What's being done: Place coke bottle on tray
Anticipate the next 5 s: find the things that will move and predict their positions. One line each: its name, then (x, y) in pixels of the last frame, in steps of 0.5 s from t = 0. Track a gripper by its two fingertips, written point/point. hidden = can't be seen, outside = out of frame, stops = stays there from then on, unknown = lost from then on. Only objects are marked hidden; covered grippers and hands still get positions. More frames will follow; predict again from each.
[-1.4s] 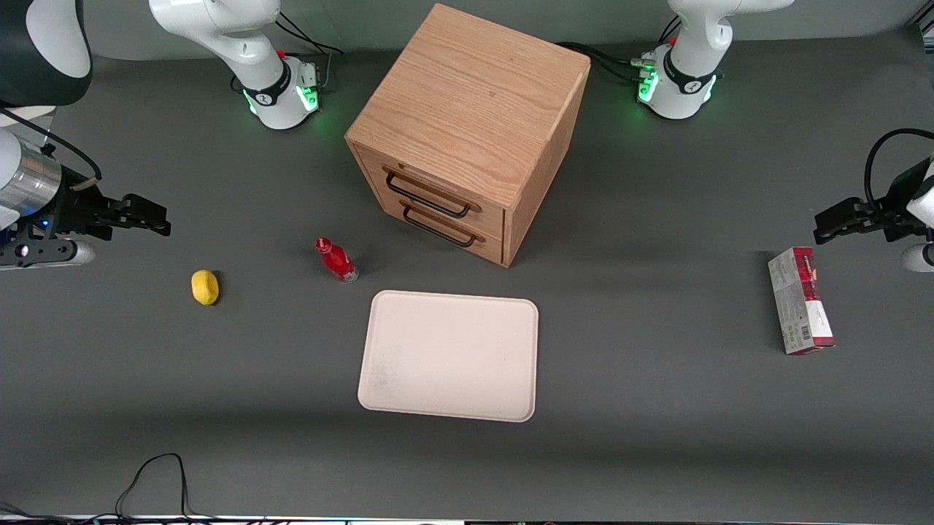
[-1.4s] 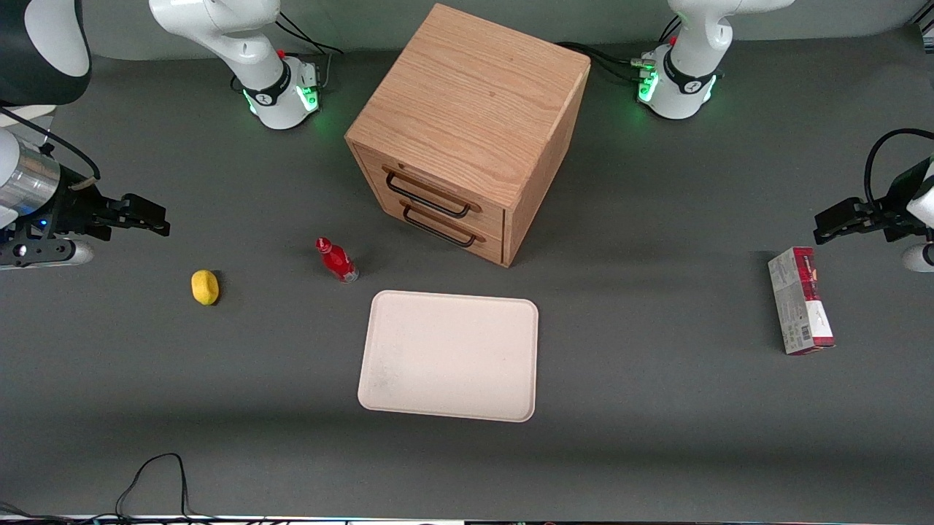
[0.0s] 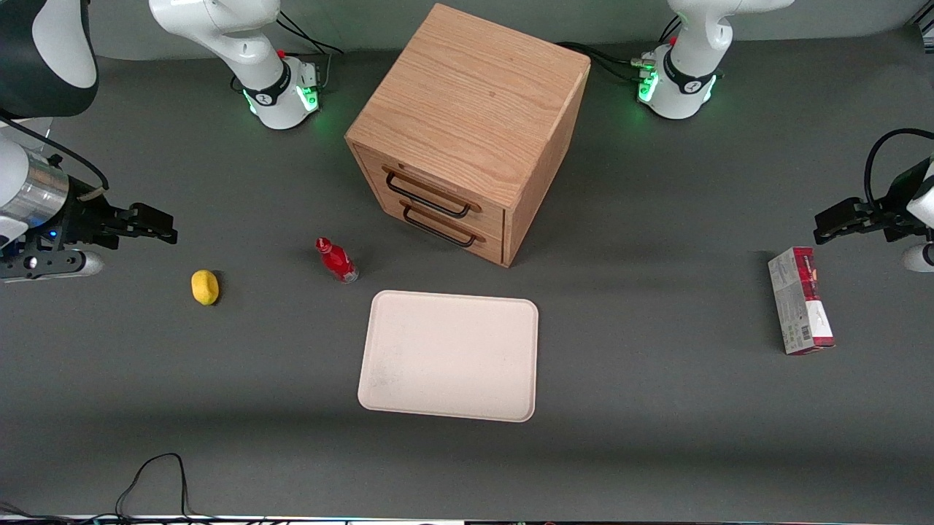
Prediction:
gripper: (121, 244)/(175, 239) (174, 253)/(228, 251) (271, 242)/(326, 240) (267, 240)/(319, 238) (276, 220)/(322, 217) (292, 233)/(335, 231) (302, 244)/(343, 241) (307, 251)/(347, 248) (313, 251)/(343, 249) (321, 251)/(335, 250) (307, 250)/(322, 249)

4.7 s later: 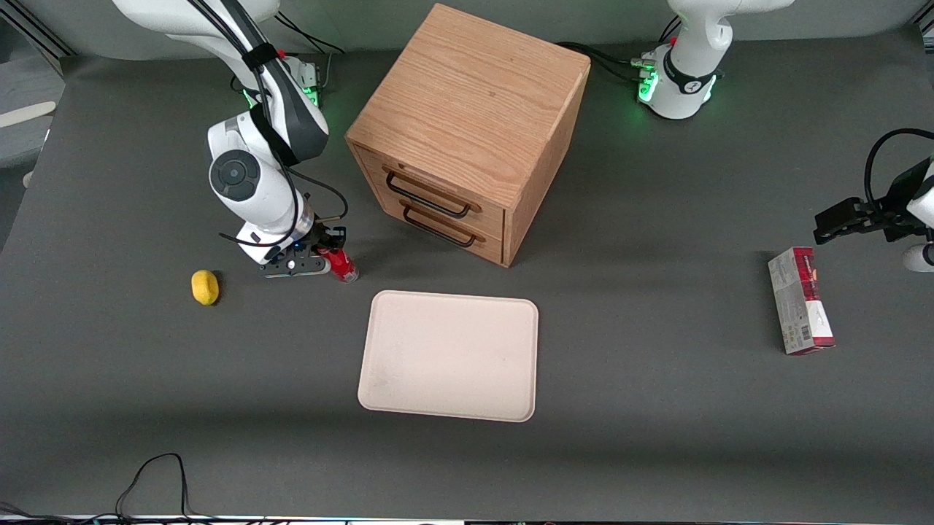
red coke bottle: (337, 260) (311, 262) (268, 267) (287, 296) (327, 334) (367, 371) (375, 378) stops
gripper: (321, 251)/(335, 250) (292, 251)/(308, 251) (231, 252)/(250, 251) (238, 277)/(256, 276) (336, 354)/(352, 358) (355, 369)/(370, 374) (358, 367)/(373, 370) (344, 363)/(385, 372) (342, 363)/(385, 373) (290, 331)/(337, 334) (203, 261)/(254, 257)

